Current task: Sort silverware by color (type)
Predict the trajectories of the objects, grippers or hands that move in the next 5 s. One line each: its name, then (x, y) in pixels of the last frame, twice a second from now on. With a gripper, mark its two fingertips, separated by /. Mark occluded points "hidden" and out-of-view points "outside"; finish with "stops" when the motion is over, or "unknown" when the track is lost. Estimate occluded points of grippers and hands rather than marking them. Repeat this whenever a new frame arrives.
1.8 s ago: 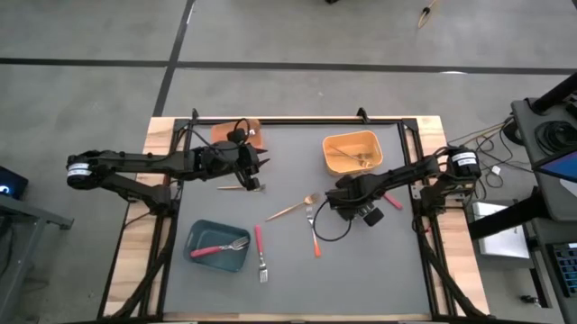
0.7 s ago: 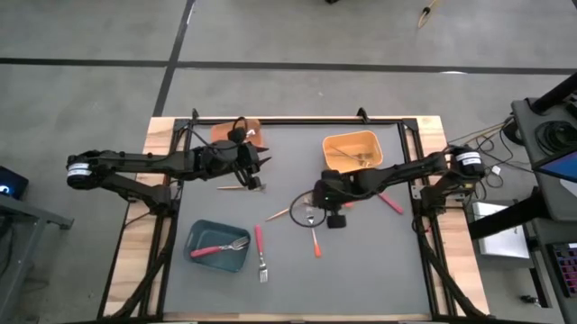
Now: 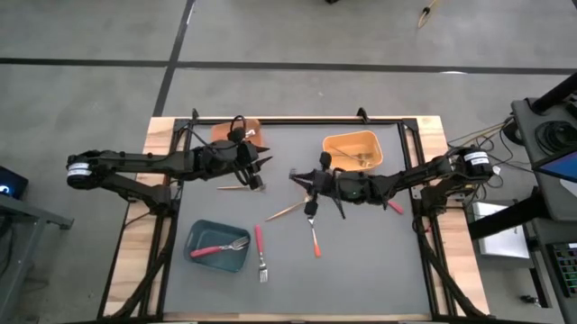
orange-handled fork: (300, 184) (294, 177) (286, 179) (279, 180) (274, 178) (274, 178) (268, 186) (269, 192) (272, 195) (272, 192) (272, 190)
robot's left gripper: (269, 150)/(272, 156) (274, 174)/(276, 179) (275, 178)/(278, 186) (270, 166)/(278, 177) (276, 168)/(278, 171) (279, 174)/(279, 174) (277, 177)/(277, 177) stops
robot's right gripper: (291, 177)/(291, 176) (293, 170)/(293, 170) (285, 169)/(285, 169) (277, 171)/(277, 171) (276, 171)/(276, 171) (274, 174)/(275, 173) (274, 181)/(278, 171) (275, 192)/(277, 181) (276, 198)/(276, 187) (264, 202)/(264, 193) (263, 196)/(263, 196)

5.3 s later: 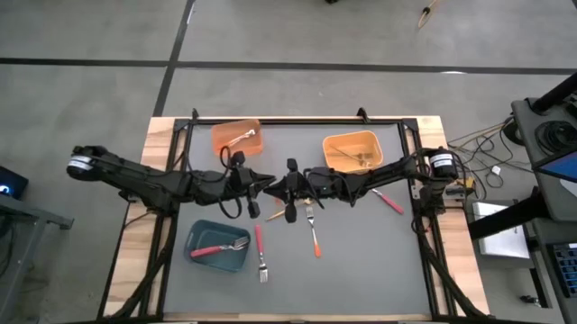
orange-handled fork: (272, 188) (280, 180) (288, 174) (290, 174) (291, 174) (291, 175) (299, 168) (301, 173) (295, 177) (293, 179) (289, 189)
robot's left gripper: (276, 178)/(276, 179) (267, 161)/(272, 171) (266, 160)/(273, 170) (281, 159)/(289, 169) (284, 158)/(292, 168) (287, 161)/(294, 171) (281, 156)/(289, 168) (281, 159)/(289, 171) (282, 159)/(290, 172) (277, 163)/(283, 177) (286, 175)/(289, 190)
robot's right gripper: (263, 189)/(263, 189) (270, 180)/(270, 180) (281, 166)/(281, 166) (282, 167)/(282, 167) (282, 167)/(282, 167) (280, 169)/(280, 169) (295, 156)/(295, 156) (295, 164)/(295, 164) (289, 164)/(289, 164) (289, 166)/(289, 166) (281, 183)/(281, 183)

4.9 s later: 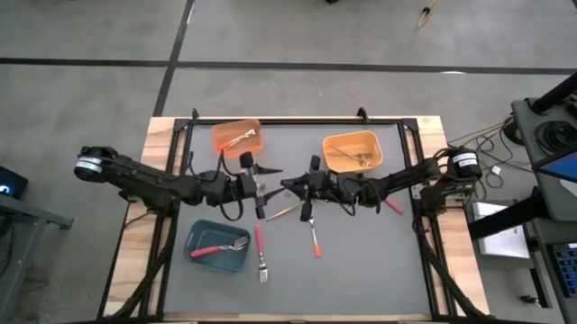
robot's left gripper: (283, 172)/(287, 187) (294, 179)/(296, 195) (299, 190)/(300, 195) (299, 190)/(299, 190) (298, 188)/(298, 188) (293, 183)/(293, 183) (292, 182)/(292, 182) (292, 182)/(292, 182) (279, 174)/(279, 174) (278, 188)/(278, 188) (281, 186)/(281, 186)
robot's right gripper: (281, 181)/(281, 181) (280, 184)/(280, 184) (280, 189)/(280, 189) (280, 190)/(280, 188) (281, 197)/(282, 188) (283, 203)/(284, 197) (283, 197)/(283, 197) (287, 194)/(287, 194) (316, 179)/(316, 179) (327, 163)/(327, 163) (336, 165)/(336, 165)

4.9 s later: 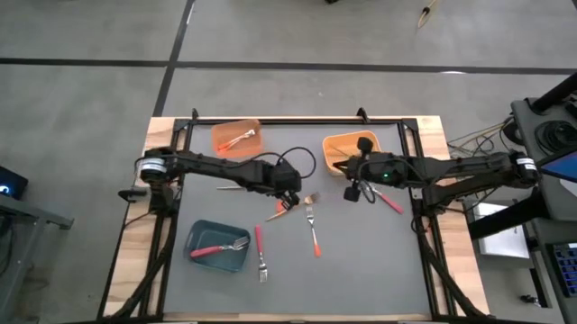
orange-handled fork: (282, 188) (282, 188) (282, 188) (282, 188) (282, 188) (281, 188) (278, 184) (264, 168) (245, 144) (247, 128) (249, 116)
robot's left gripper: (282, 186)/(282, 186) (283, 186)/(284, 187) (281, 179)/(288, 183) (281, 179)/(289, 183) (277, 181)/(285, 185) (284, 183)/(286, 184) (286, 181)/(286, 181) (270, 172)/(270, 172) (245, 138)/(245, 138) (240, 117)/(240, 117) (253, 113)/(253, 113)
robot's right gripper: (333, 165)/(333, 165) (342, 165)/(342, 165) (343, 167)/(343, 167) (343, 167)/(343, 167) (342, 167)/(343, 167) (342, 167)/(342, 167) (342, 167)/(342, 167) (342, 166)/(342, 166) (332, 168)/(332, 167) (322, 165)/(322, 165) (316, 148)/(316, 148)

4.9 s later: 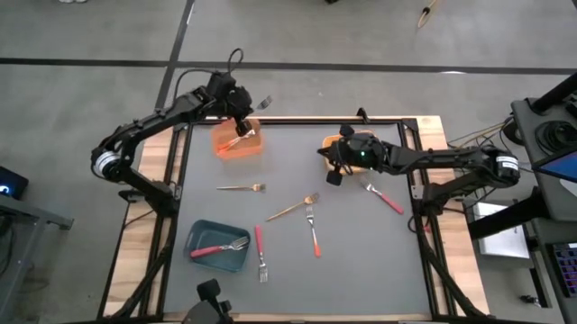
orange-handled fork: (249, 114) (248, 122) (240, 129) (239, 132) (238, 134) (235, 136) (234, 138) stops
robot's left gripper: (252, 111)/(252, 111) (253, 120)/(253, 120) (244, 124)/(244, 124) (242, 129)/(242, 129) (241, 131)/(241, 131) (240, 134)/(240, 134) (239, 136)/(239, 136) (238, 137)/(238, 137) (238, 137)/(238, 137) (237, 137)/(238, 138) (238, 131)/(239, 132)

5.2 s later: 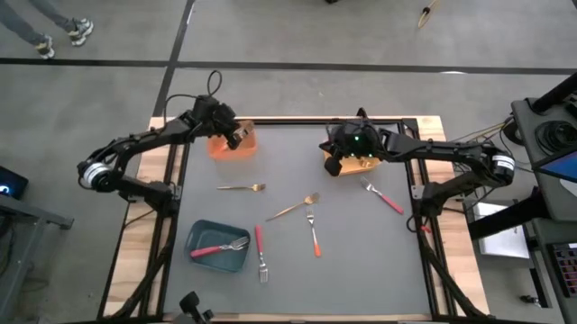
robot's left gripper: (240, 126)/(240, 126) (254, 136)/(254, 136) (253, 145)/(253, 145) (229, 132)/(229, 132) (226, 135)/(226, 135) (225, 143)/(225, 143) (231, 131)/(231, 131) (244, 112)/(244, 112) (260, 155)/(260, 155) (263, 174)/(263, 174) (267, 181)/(267, 181)
robot's right gripper: (319, 146)/(319, 146) (324, 171)/(324, 171) (341, 182)/(341, 181) (362, 187)/(362, 187) (358, 187)/(358, 187) (368, 189)/(368, 189) (367, 186)/(367, 186) (377, 192)/(377, 192) (382, 198)/(383, 198) (376, 193)/(381, 188) (375, 194)/(377, 192)

